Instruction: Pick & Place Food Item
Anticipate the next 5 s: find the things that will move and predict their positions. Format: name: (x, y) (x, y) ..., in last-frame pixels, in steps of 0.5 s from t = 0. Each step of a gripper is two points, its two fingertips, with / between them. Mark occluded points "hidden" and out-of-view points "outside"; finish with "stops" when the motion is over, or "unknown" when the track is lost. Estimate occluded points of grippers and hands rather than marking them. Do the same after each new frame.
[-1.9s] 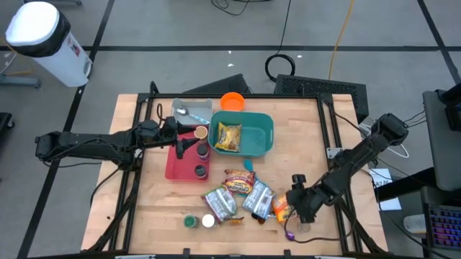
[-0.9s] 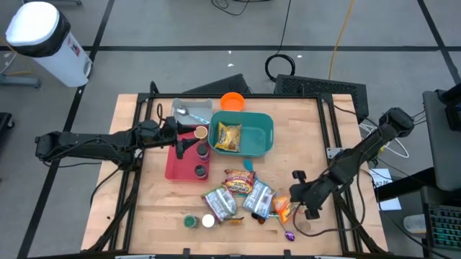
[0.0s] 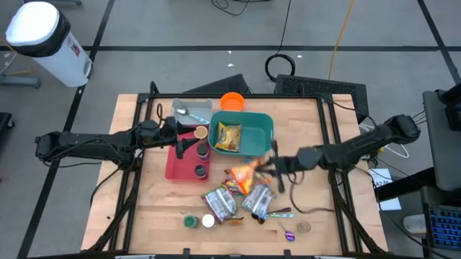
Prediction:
orange chip bag: (245, 176) (244, 155) (243, 138) stops
blue and silver snack bag: (259, 199) (259, 199) (259, 199) (259, 199) (259, 199) (259, 199) (259, 199) (258, 199) (258, 199) (253, 189) (252, 166)
robot's right gripper: (252, 167)/(252, 167) (243, 126)/(244, 126) (238, 139)/(241, 131) (241, 138)/(243, 129) (247, 159)/(247, 149) (266, 204)/(261, 192) (270, 201)/(266, 192) (269, 202)/(266, 195) (265, 200)/(264, 199) (262, 185)/(262, 185) (254, 142)/(254, 142)

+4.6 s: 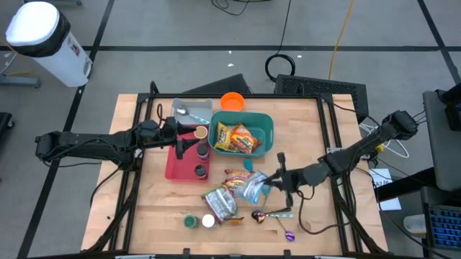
blue and silver snack bag: (251, 187) (252, 160) (254, 134) (254, 140) stops
robot's right gripper: (260, 181)/(260, 181) (259, 131)/(259, 131) (264, 127)/(264, 127) (259, 139)/(261, 135) (255, 148)/(257, 141) (256, 178)/(254, 170) (269, 210)/(264, 200) (264, 201)/(261, 190) (264, 205)/(261, 197) (264, 201)/(263, 200) (263, 202)/(263, 202)

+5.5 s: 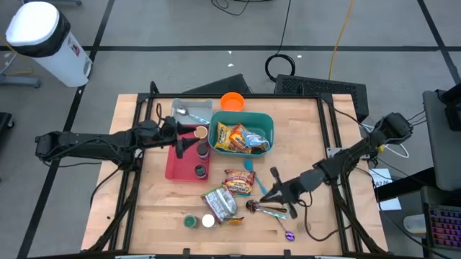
copper spoon with pale handle: (264, 198) (258, 179) (253, 160) (249, 145) (249, 144) (231, 122) (202, 105) (195, 107) stops
robot's left gripper: (197, 129)/(200, 139) (211, 137)/(211, 149) (230, 138)/(232, 149) (243, 138)/(247, 151) (244, 139)/(244, 140) (226, 113)/(226, 114) (188, 99)/(188, 99) (184, 104)/(185, 104) (186, 106)/(187, 106) (182, 105)/(188, 106) (179, 104)/(189, 108)
robot's right gripper: (260, 200)/(260, 200) (258, 143)/(258, 142) (254, 145)/(254, 145) (254, 145)/(254, 145) (252, 147)/(252, 147) (254, 150)/(259, 143) stops

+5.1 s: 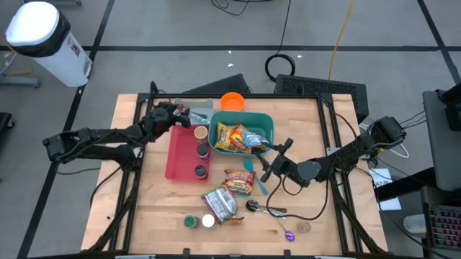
teal plastic spoon: (255, 176) (255, 176) (255, 176) (255, 176) (255, 176) (256, 177) (263, 180) (269, 176) (264, 168) (258, 160) (261, 156)
robot's left gripper: (179, 105)/(190, 109) (181, 100)/(193, 106) (186, 115)/(196, 123) (190, 138)/(190, 153) (190, 136)/(191, 151) (190, 136)/(191, 151) (190, 136)/(191, 151) (192, 136)/(194, 151) (199, 136)/(201, 149) (215, 138)/(217, 151) (236, 144)/(238, 160)
robot's right gripper: (254, 150)/(260, 142) (254, 151)/(260, 142) (260, 162)/(266, 152) (257, 185)/(258, 175) (254, 181)/(257, 174) (259, 178)/(261, 174) (267, 179)/(267, 178) (273, 176)/(273, 176) (259, 167)/(259, 166) (256, 156)/(256, 155) (255, 154)/(256, 153)

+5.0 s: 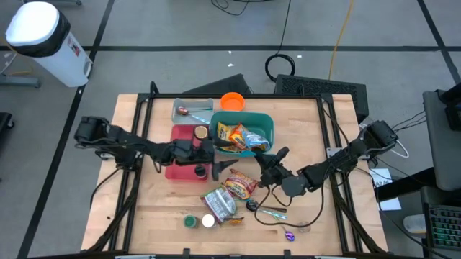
teal plastic spoon: (261, 156) (259, 155) (253, 150) (228, 131) (202, 112) (195, 110) (196, 112) (195, 116) stops
robot's left gripper: (236, 144)/(238, 160) (245, 144)/(248, 159) (245, 148)/(246, 149) (233, 131)/(234, 132) (193, 108)/(193, 108) (180, 105)/(180, 105) (189, 110)/(190, 111) (185, 107)/(190, 111) (177, 112)/(183, 117) (181, 120)/(185, 127) (186, 128)/(189, 136)
robot's right gripper: (255, 154)/(256, 153) (255, 154)/(256, 153) (255, 154)/(256, 153) (263, 158)/(269, 152) (270, 166)/(277, 157) (269, 164)/(276, 155) (269, 164)/(276, 155) (270, 164)/(276, 155) (270, 164)/(276, 156) (256, 183)/(259, 172) (246, 192)/(246, 178)

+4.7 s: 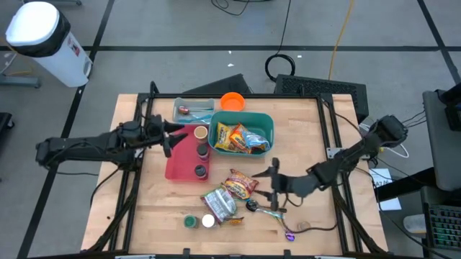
dark red chip bag: (241, 184) (240, 184) (240, 181) (240, 181) (241, 181) (242, 181) (244, 181) (245, 180) (245, 179) (243, 178) (238, 160)
robot's right gripper: (251, 190)/(252, 177) (245, 189)/(245, 176) (246, 187)/(246, 176) (247, 187)/(247, 180) (247, 187)/(247, 181) (247, 188)/(247, 182) (249, 186)/(249, 180) (250, 183)/(250, 183) (250, 182)/(250, 182) (250, 180)/(250, 180) (243, 170)/(243, 170)

